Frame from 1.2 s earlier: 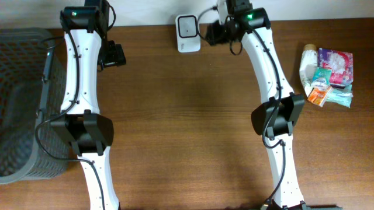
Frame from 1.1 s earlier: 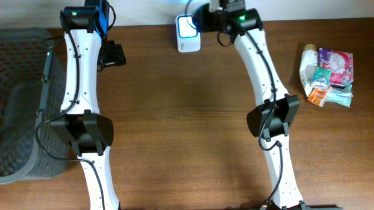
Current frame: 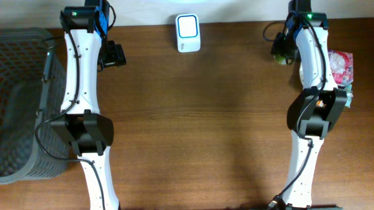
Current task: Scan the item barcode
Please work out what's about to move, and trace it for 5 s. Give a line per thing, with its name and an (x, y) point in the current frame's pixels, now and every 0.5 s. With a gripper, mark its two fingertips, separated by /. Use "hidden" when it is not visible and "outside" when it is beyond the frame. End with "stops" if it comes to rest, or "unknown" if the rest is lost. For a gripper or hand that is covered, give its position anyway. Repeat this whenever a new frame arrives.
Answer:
small jar with green lid: (282, 55) (292, 65) stops
robot's left gripper: (87, 72)/(117, 66) (87, 72)/(117, 66) (87, 72)/(117, 66) (87, 72)/(117, 66) (87, 72)/(117, 66) (87, 72)/(117, 66) (87, 72)/(117, 66) (107, 84)/(139, 82) (100, 135)/(132, 133) (95, 135)/(126, 133) (94, 134)/(126, 133)
robot's right gripper: (276, 55)/(291, 59) (305, 32)/(335, 45) (271, 116)/(308, 126) (254, 130)/(287, 128) (255, 129)/(285, 122) (263, 128)/(293, 124) stops

